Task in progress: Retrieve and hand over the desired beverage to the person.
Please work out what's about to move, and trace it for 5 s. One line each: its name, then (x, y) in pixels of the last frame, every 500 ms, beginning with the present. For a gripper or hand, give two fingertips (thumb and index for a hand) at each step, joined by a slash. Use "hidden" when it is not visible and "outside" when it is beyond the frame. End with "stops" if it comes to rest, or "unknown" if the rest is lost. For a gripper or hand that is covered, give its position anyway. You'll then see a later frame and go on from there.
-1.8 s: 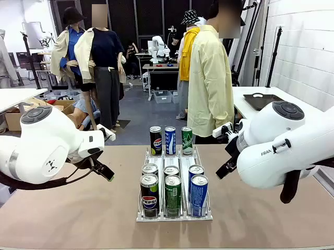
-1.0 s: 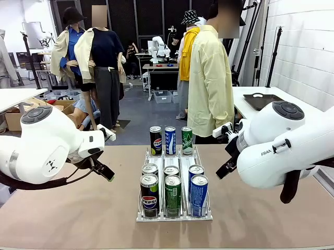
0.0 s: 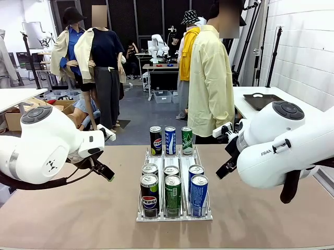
black serving tray: (265, 102) (265, 102) (265, 102) (266, 102) (267, 102) (266, 97) (248, 96) (231, 94) (196, 98) (178, 102) (171, 106)
hand on the left: outside outside (233, 121)/(230, 124) (247, 116)/(244, 120) (265, 110)/(262, 115) (273, 103)/(270, 107) (242, 97)/(239, 103) (211, 92)/(207, 99) (172, 94)/(168, 101) (153, 97)/(148, 103) (145, 101)/(141, 108)
hand on the right: outside outside outside outside outside (255, 84)/(254, 87) (249, 85)/(250, 88) (242, 87)/(247, 89) (220, 91)/(223, 95) (207, 97)/(209, 101) (200, 100)/(202, 105)
robot's left gripper: (111, 179)/(95, 169) (110, 171)/(94, 162) (105, 142)/(91, 141) (81, 118)/(73, 131) (47, 108)/(44, 125) (44, 100)/(44, 119) stops
robot's right gripper: (235, 165)/(219, 177) (236, 159)/(220, 169) (249, 141)/(234, 146) (266, 122)/(259, 111) (289, 123)/(290, 107) (290, 118)/(293, 101) (292, 114)/(296, 99) stops

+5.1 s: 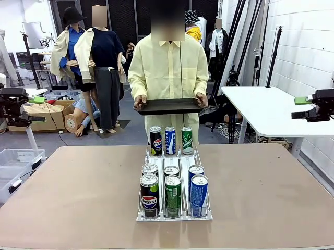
black serving tray: (171, 106) (169, 107) (170, 108) (171, 111) (172, 115) (174, 117) stops
blue Pocari Sweat can: (170, 141) (170, 141) (170, 141) (170, 141) (170, 141) (170, 141) (170, 141) (170, 136) (169, 120) (168, 103) (167, 89)
hand on the left: (145, 102)/(140, 108) (143, 103)/(138, 109) (143, 105)/(139, 110) (144, 106)/(140, 113) (145, 109)/(138, 115) (167, 123)/(154, 126) (175, 133)/(163, 136) (176, 132)/(164, 135) (171, 117)/(163, 122) (166, 100)/(162, 107) (161, 87)/(161, 96)
hand on the right: (199, 100)/(201, 106) (198, 100)/(200, 106) (199, 103)/(202, 108) (200, 107)/(202, 112) (201, 113)/(203, 117) (201, 115)/(204, 119) (202, 116)/(204, 120) stops

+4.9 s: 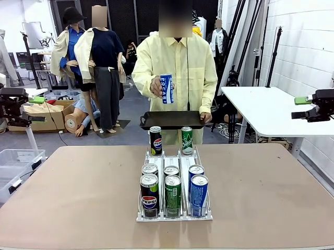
blue Pocari Sweat can: (167, 89) (167, 90) (167, 92) (168, 105) (171, 127) (172, 139) stops
hand on the left: (161, 86)/(161, 95) (161, 88)/(162, 97) (162, 90)/(162, 98) (169, 102)/(163, 111) (176, 122)/(165, 130) (178, 133)/(166, 140) (159, 124)/(147, 133) (145, 117)/(136, 126) (144, 117)/(137, 124) (143, 116)/(139, 122) (141, 115)/(139, 121)
robot's right gripper: (292, 116)/(295, 102) (292, 116)/(295, 102) (292, 116)/(295, 102) (292, 116)/(295, 102) (292, 116)/(295, 102) (292, 116)/(295, 102) (292, 116)/(295, 102) (292, 116)/(295, 102) (284, 117)/(286, 103) (259, 122)/(255, 112) (241, 134)/(231, 132)

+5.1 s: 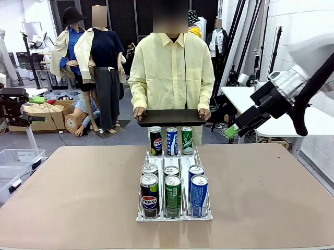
robot's right gripper: (238, 136)/(227, 135) (228, 146)/(213, 151) (220, 160)/(202, 169) (215, 171)/(194, 182) (211, 173)/(189, 184) (209, 177)/(187, 187) (210, 182)/(188, 192) (209, 183)/(187, 193) (208, 184)/(188, 193) (206, 187)/(192, 193) (205, 187)/(192, 193)

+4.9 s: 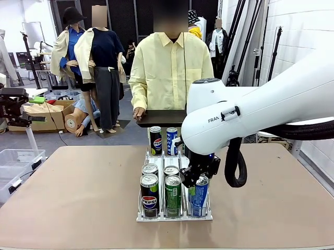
black serving tray: (171, 118) (172, 118) (171, 118) (171, 118) (171, 118) (170, 118) (170, 117) (169, 117) (169, 117) (169, 115) (169, 110)
blue Pocari Sweat can: (199, 196) (199, 196) (201, 188) (209, 166) (216, 147) (225, 137) (254, 137) (278, 136) (283, 136) stops
blue Pocari Sweat can: (196, 185) (196, 185) (196, 186) (197, 192) (198, 196) stops
hand on the left: (139, 115)/(138, 120) (140, 115)/(139, 120) (140, 115)/(139, 120) (140, 115)/(139, 120) (139, 115)/(138, 120) (139, 115)/(138, 120) (138, 115)/(137, 120) (138, 114)/(137, 119) (137, 114)/(136, 119) (137, 112)/(136, 117) (136, 107)/(135, 112)
hand on the right: outside outside outside outside outside outside (200, 114)/(202, 119) (200, 114)/(201, 119) (199, 114)/(201, 119) (199, 111)/(201, 117) (200, 107)/(201, 112)
robot's right gripper: (205, 187)/(192, 193) (205, 187)/(192, 193) (207, 183)/(193, 188) (216, 159)/(202, 165) (221, 133)/(207, 139) (230, 130)/(216, 135) (264, 123)/(252, 128) (289, 128)/(276, 131) stops

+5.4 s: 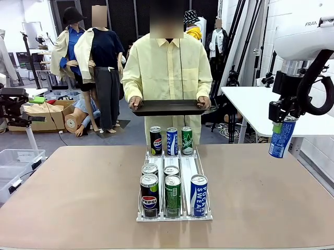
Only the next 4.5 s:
black serving tray: (169, 107) (171, 111) (173, 114) (172, 126) (173, 136) (174, 138) stops
blue Pocari Sweat can: (282, 137) (282, 137) (282, 137) (282, 137) (282, 137) (264, 126) (242, 114) (224, 111) (208, 116) (192, 120)
hand on the left: (136, 105)/(134, 110) (134, 108)/(132, 113) (132, 111)/(130, 117) (127, 123)/(123, 130) (125, 133)/(121, 138) (125, 135)/(121, 140) stops
hand on the right: (200, 104)/(202, 108) (206, 106)/(206, 110) (212, 108)/(210, 113) (216, 120)/(212, 124) (220, 128)/(215, 132) (222, 131)/(216, 134) stops
robot's right gripper: (290, 128)/(277, 132) (290, 128)/(277, 132) (290, 128)/(277, 132) (290, 128)/(277, 132) (289, 128)/(277, 132) (279, 120)/(267, 123) (251, 104)/(240, 108) (226, 99)/(215, 103) (208, 108)/(198, 112) (192, 113)/(182, 117)

